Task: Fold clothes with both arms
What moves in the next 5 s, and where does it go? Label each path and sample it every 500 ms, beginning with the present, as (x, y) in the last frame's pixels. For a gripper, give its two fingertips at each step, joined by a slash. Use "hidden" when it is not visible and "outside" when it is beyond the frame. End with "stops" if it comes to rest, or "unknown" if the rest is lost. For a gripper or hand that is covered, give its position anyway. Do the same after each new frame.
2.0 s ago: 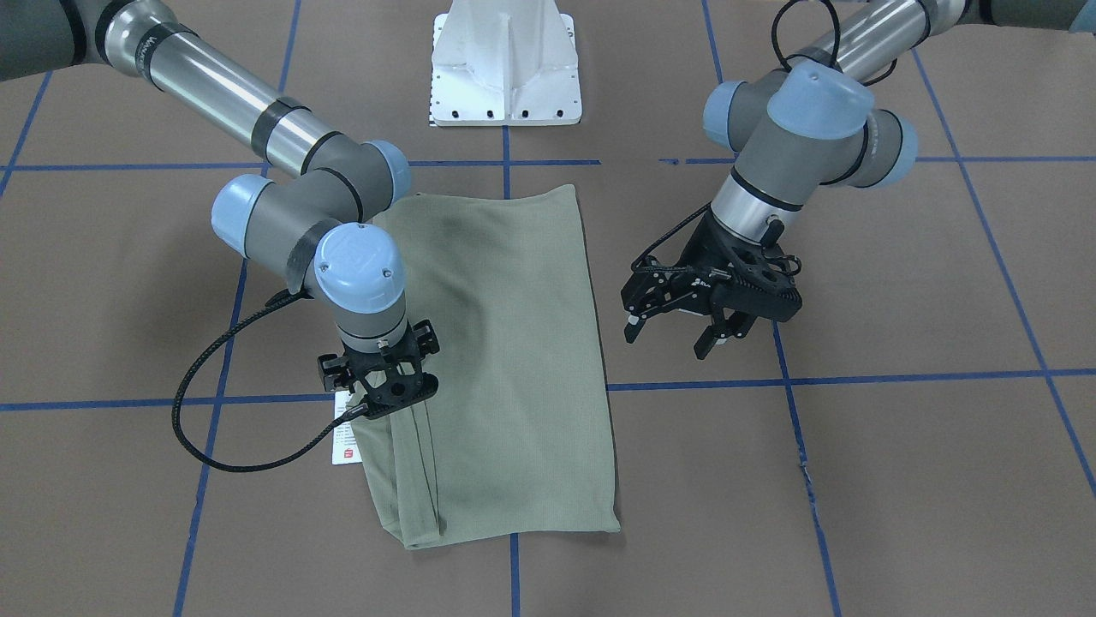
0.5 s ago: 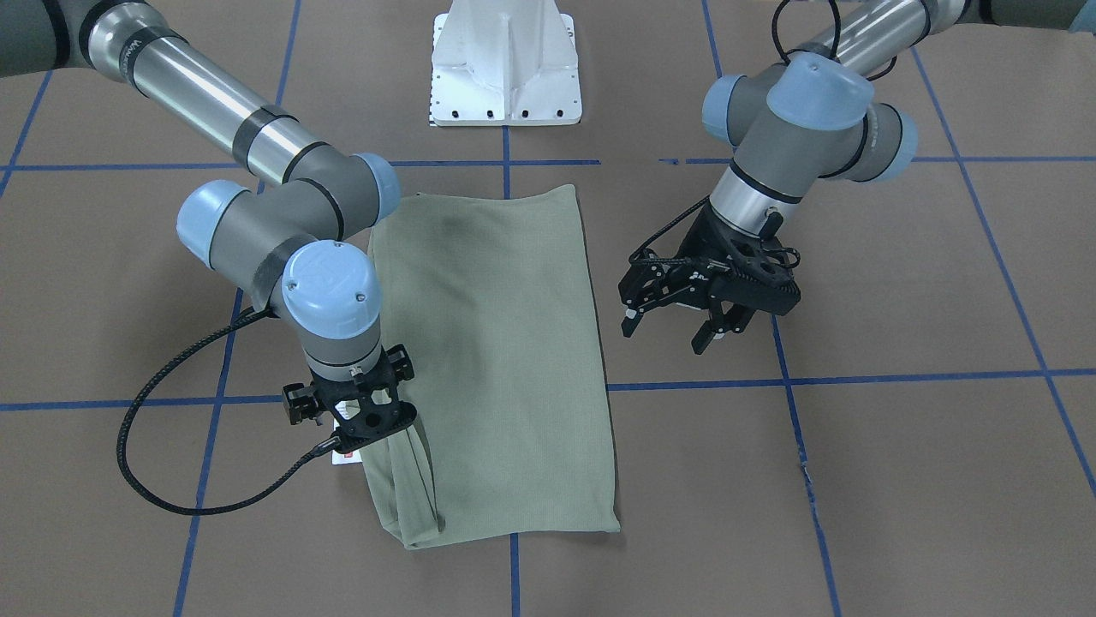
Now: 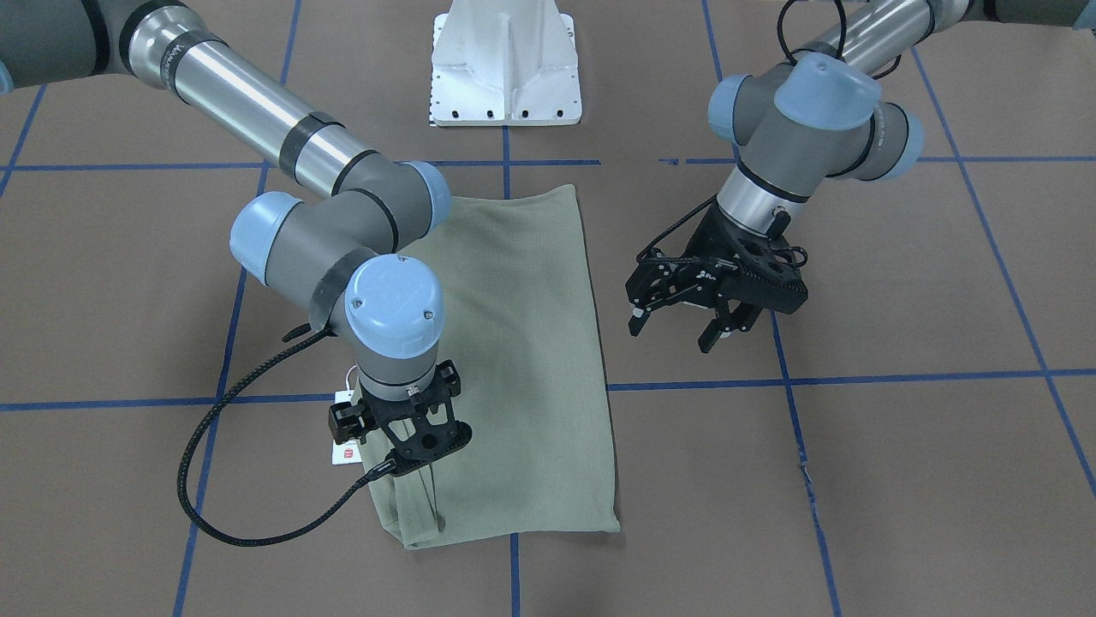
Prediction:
robot's left gripper: (699, 349)/(635, 333) (699, 348)/(635, 332) (699, 348)/(635, 332) (698, 348)/(635, 332) (698, 348)/(635, 332) (698, 348)/(634, 331) (699, 348)/(635, 332) (686, 329)/(625, 314) (643, 276)/(591, 271) (597, 219)/(550, 226) (585, 181)/(540, 192)
robot's right gripper: (429, 408)/(365, 436) (426, 417)/(364, 444) (423, 419)/(362, 446) (414, 422)/(353, 449) (390, 434)/(326, 462) (371, 440)/(306, 468) (373, 444)/(307, 473) (388, 414)/(321, 446) (360, 341)/(291, 372) (353, 315)/(284, 345) (355, 312)/(286, 341)

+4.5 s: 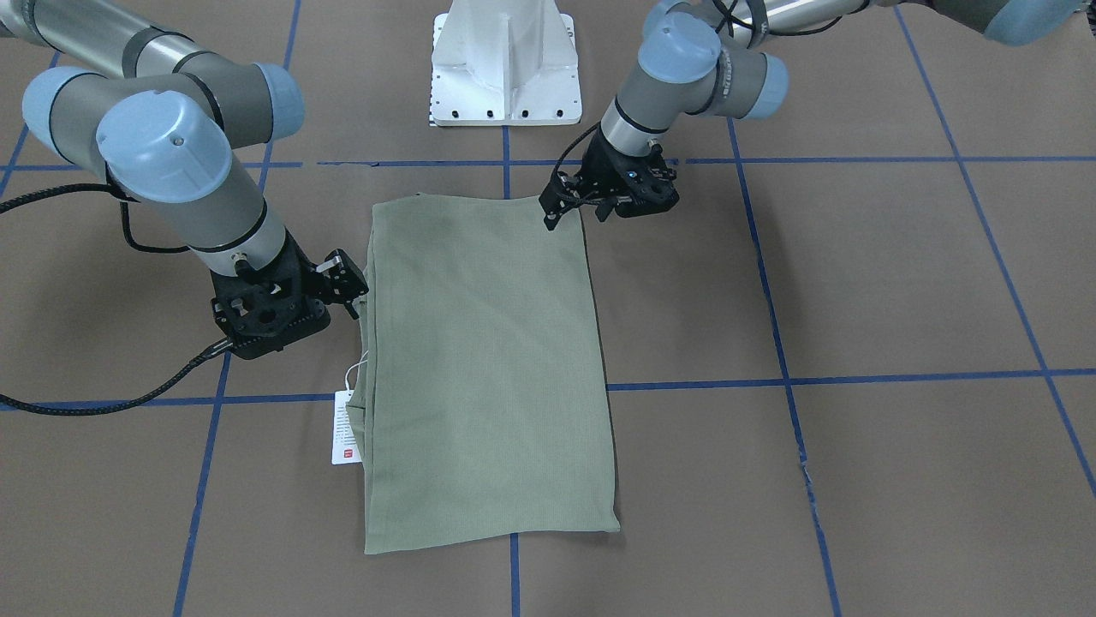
robot's left gripper: (597, 218)/(550, 226) (585, 181)/(540, 192) (589, 187)/(545, 200) (587, 191)/(547, 202) (575, 194)/(550, 201) (573, 196)/(554, 201) (567, 196)/(559, 199) (557, 180)/(555, 181) (553, 168)/(551, 169) stops
robot's right gripper: (353, 315)/(284, 344) (355, 312)/(286, 341) (355, 313)/(286, 341) (354, 315)/(285, 342) (354, 315)/(285, 342) (352, 315)/(283, 342) (349, 315)/(280, 341) (385, 284)/(319, 301) (430, 227)/(374, 220) (411, 202)/(362, 185) (425, 194)/(377, 176)

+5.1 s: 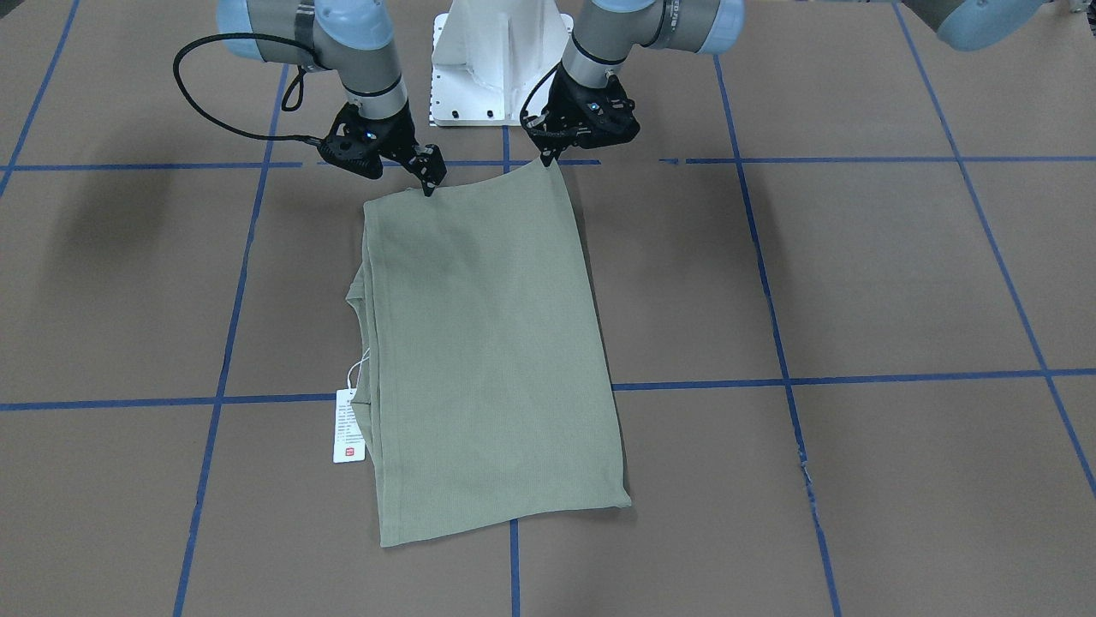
olive green shirt with tag: (488, 357) (488, 357) (488, 357) (488, 357) (488, 357) (488, 357) (488, 357) (488, 357) (488, 355) (489, 344) (491, 310)
robot's right gripper: (428, 194)/(380, 176) (439, 200)/(392, 182) (436, 202)/(389, 183) (434, 207)/(391, 184) (425, 217)/(387, 189) (422, 213)/(386, 185) (422, 212)/(386, 184) (423, 212)/(386, 184) (418, 210)/(396, 192) (414, 203)/(411, 201) (421, 194)/(420, 193)

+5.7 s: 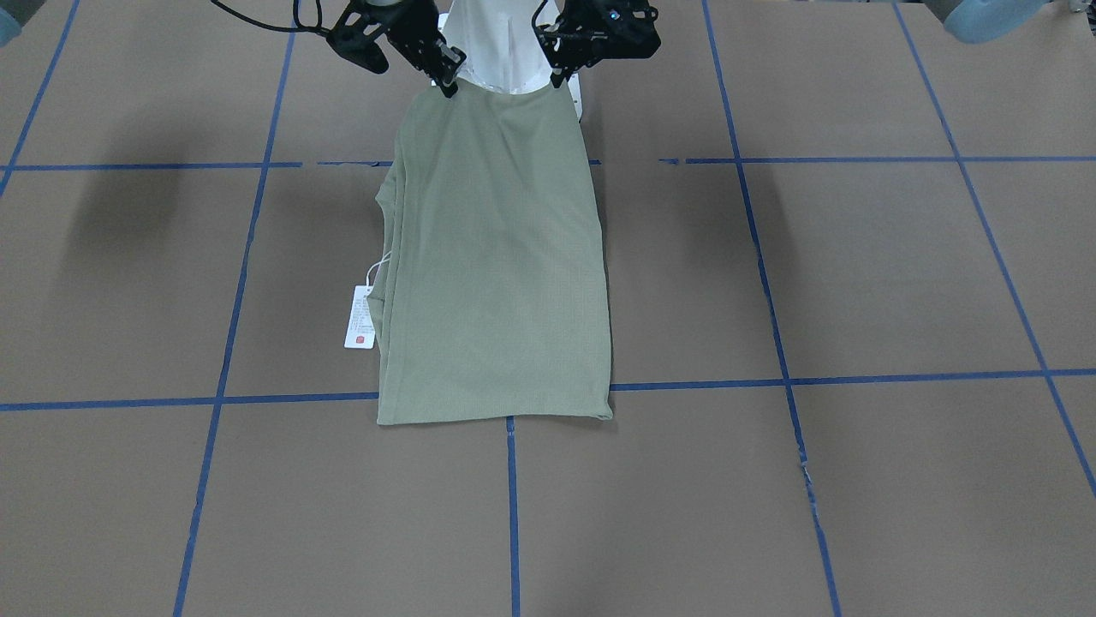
olive green shirt with tag: (495, 260) (495, 252) (495, 245) (495, 263) (495, 281) (495, 293) stops
robot's left gripper: (558, 87)/(555, 88) (569, 67)/(567, 67) (566, 109)/(564, 110) (571, 171)/(569, 172) (578, 247)/(576, 247) (580, 278)/(578, 278) (601, 315)/(574, 320) (654, 344)/(597, 356) (834, 365)/(766, 363) (1060, 315)/(976, 303) outside
robot's right gripper: (451, 98)/(450, 97) (446, 76)/(445, 75) (438, 123)/(437, 122) (436, 196)/(435, 195) (431, 283)/(430, 282) (432, 315)/(431, 314) (430, 352)/(418, 341) (405, 407)/(363, 370) (239, 446)/(176, 424) (36, 401)/outside outside

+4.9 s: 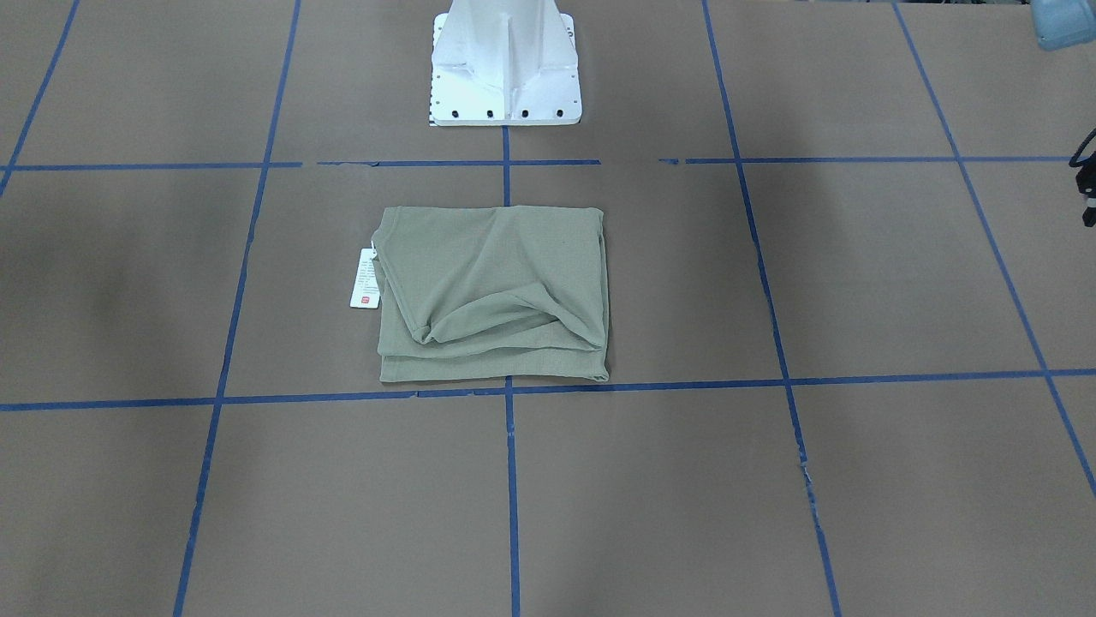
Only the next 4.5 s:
robot's left gripper: outside/(1087, 226) outside outside outside outside outside outside outside stops

